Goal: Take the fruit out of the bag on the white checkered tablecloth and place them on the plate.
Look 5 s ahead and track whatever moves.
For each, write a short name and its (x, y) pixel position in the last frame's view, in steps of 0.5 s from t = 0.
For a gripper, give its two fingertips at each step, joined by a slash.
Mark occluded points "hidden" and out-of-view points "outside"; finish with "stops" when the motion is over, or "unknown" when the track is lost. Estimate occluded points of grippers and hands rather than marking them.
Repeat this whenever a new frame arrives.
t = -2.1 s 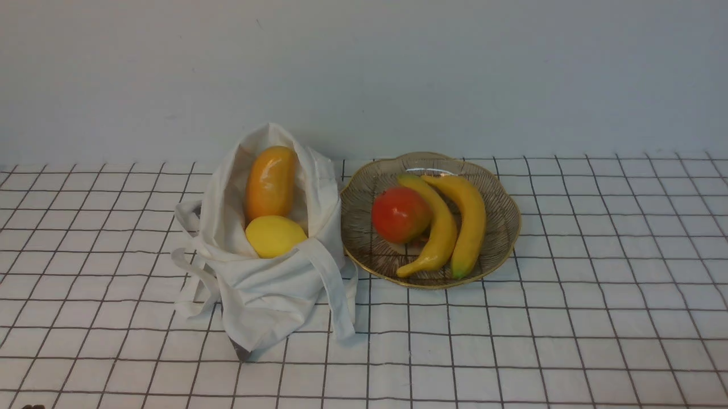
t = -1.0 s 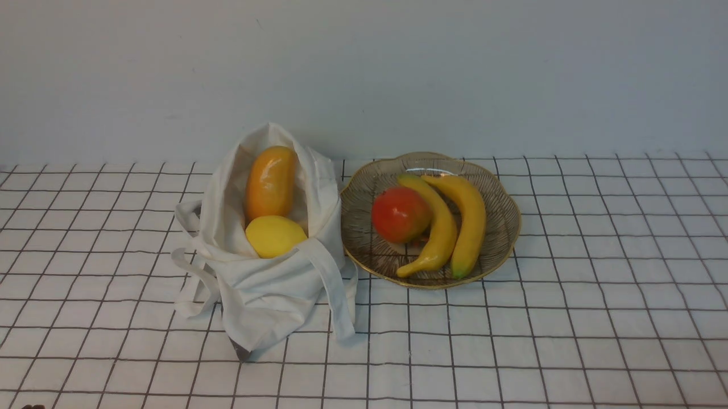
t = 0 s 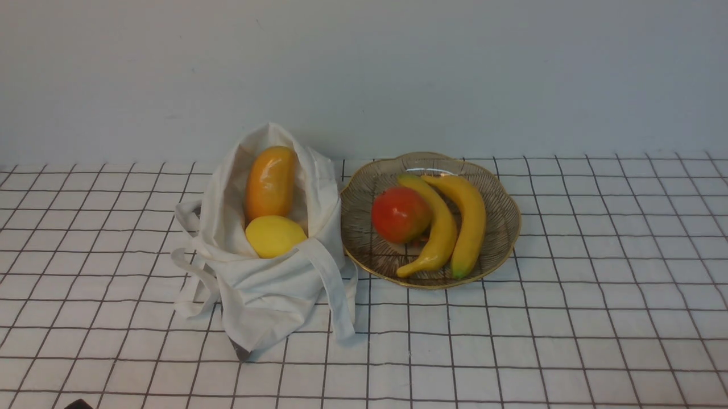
robot's left gripper: outside (91, 391)/(91, 391) (106, 391)/(106, 391) (213, 255)/(225, 254) (237, 209)/(287, 211) (247, 235)/(292, 238) (250, 224)/(292, 226) (258, 218)/(299, 219) (251, 228)/(290, 236) (258, 217)/(285, 242) (266, 215)/(275, 250)

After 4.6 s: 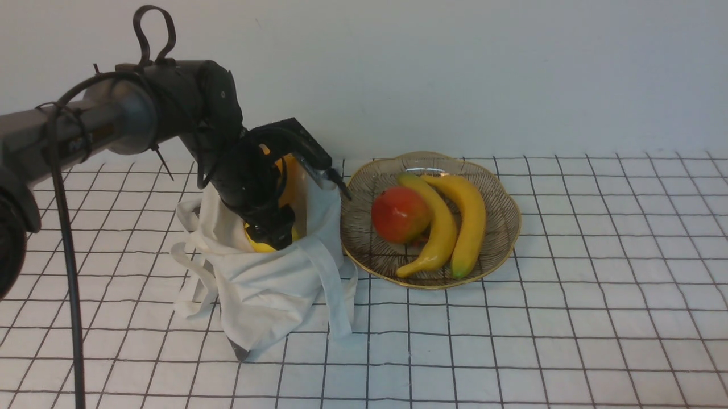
orange mango: (276, 181) (276, 181) (276, 181) (275, 182) (273, 185) (270, 188) (269, 192) (326, 194) (399, 194) (460, 202) (489, 211)
robot's left gripper: (262, 214)/(282, 244) (268, 216)/(276, 250) (267, 218)/(271, 231) (263, 191)/(263, 191) (254, 142)/(284, 149) (253, 159)/(294, 167) (259, 168)/(295, 176) (232, 115)/(274, 124) (369, 143)/(408, 134) (424, 163)/(470, 156) (419, 117)/(440, 117)

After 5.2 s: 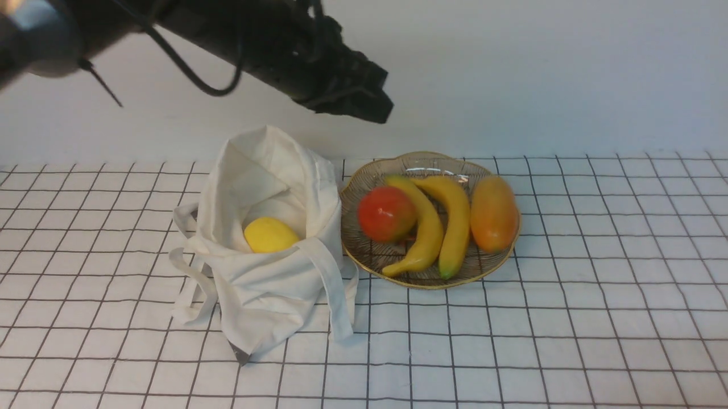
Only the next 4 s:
robot's left gripper: (380, 116)/(381, 116) (233, 205)/(233, 205) (180, 315)/(180, 315) (175, 352)/(175, 352) (112, 379)/(112, 379) outside stops

